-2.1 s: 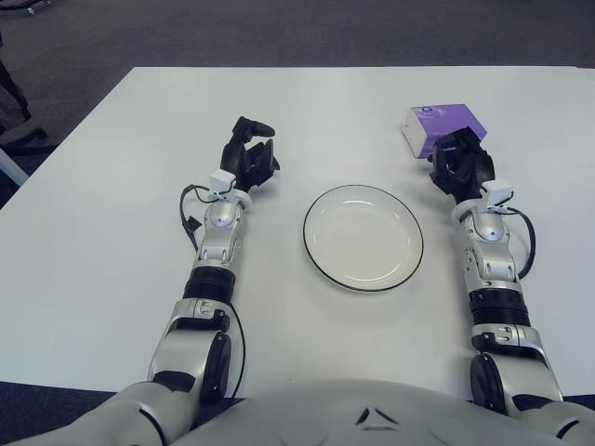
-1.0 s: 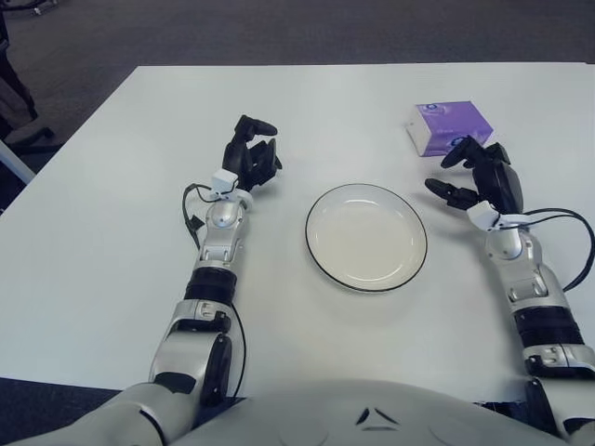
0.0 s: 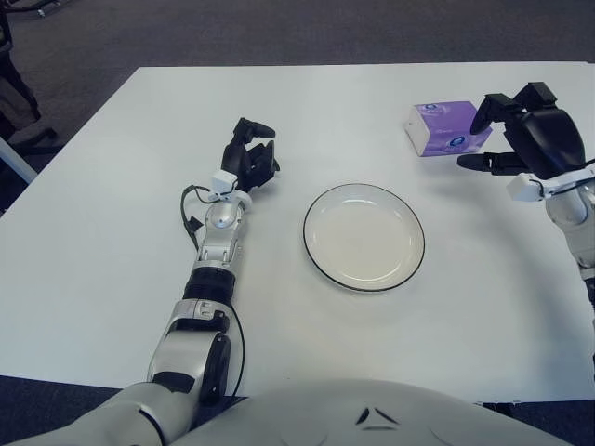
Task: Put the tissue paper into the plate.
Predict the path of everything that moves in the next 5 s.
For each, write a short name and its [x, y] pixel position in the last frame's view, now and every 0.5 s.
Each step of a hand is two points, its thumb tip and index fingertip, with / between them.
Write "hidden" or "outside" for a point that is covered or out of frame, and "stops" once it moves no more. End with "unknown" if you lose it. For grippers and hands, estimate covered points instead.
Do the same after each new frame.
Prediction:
purple tissue pack: [449, 128] [449, 128] [449, 128] [449, 128] [449, 128] [449, 128] [448, 130] [444, 136] [441, 149] [439, 157] [439, 157]
right robot hand: [457, 162]/[471, 132] [454, 148]/[459, 103] [453, 138]/[452, 89] [449, 131]/[448, 88] [443, 131]/[442, 93] [437, 135]/[436, 101] [436, 142]/[432, 108] [440, 152]/[430, 114] [443, 170]/[424, 128] [444, 181]/[421, 136] [442, 180]/[422, 133]

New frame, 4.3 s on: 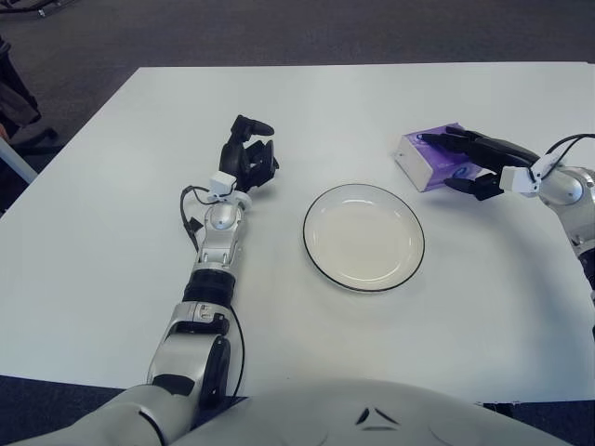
purple tissue pack: [439, 157] [439, 157] [439, 157] [439, 157] [439, 157] [439, 157] [438, 158] [441, 152] [443, 156] [444, 158] [435, 142]
right robot hand: [444, 181]/[421, 137] [443, 180]/[422, 134] [441, 179]/[422, 132] [439, 178]/[423, 129] [436, 178]/[421, 129] [436, 176]/[421, 126] [435, 177]/[418, 130] [434, 173]/[419, 128] [436, 176]/[425, 133] [437, 179]/[429, 135] [430, 168]/[426, 117]

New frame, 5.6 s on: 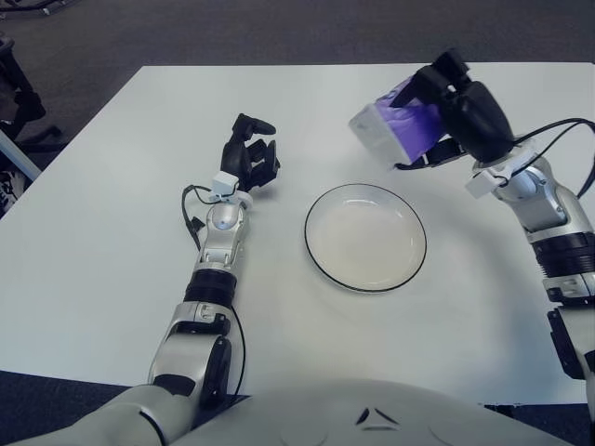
purple tissue pack: [400, 124] [363, 175] [368, 191] [372, 208] [376, 225] [371, 227] [366, 230] [363, 231] stops
right robot hand: [395, 166]/[390, 106] [369, 216]/[347, 163] [378, 229]/[349, 177] [387, 243]/[351, 192] [396, 256]/[353, 206] [405, 248]/[349, 183] [414, 239]/[345, 161] [420, 224]/[356, 136] [420, 199]/[389, 111] [422, 169]/[428, 92] [441, 149]/[449, 106]

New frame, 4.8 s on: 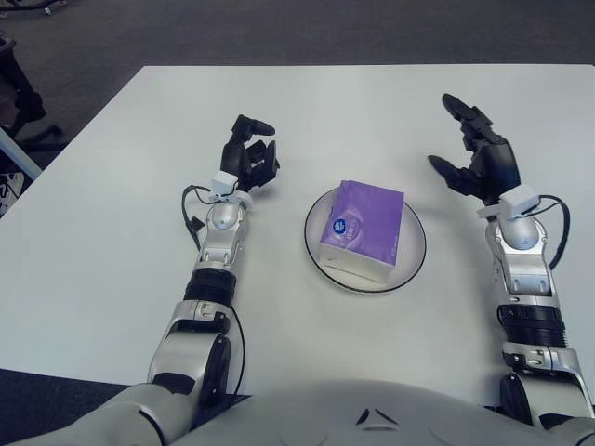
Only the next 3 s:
right robot hand: [429, 156]/[443, 96] [460, 139]/[457, 123] [460, 143]/[457, 137] [468, 150]/[457, 154] [461, 152]/[450, 158] [454, 154]/[443, 161] [449, 155]/[438, 163]

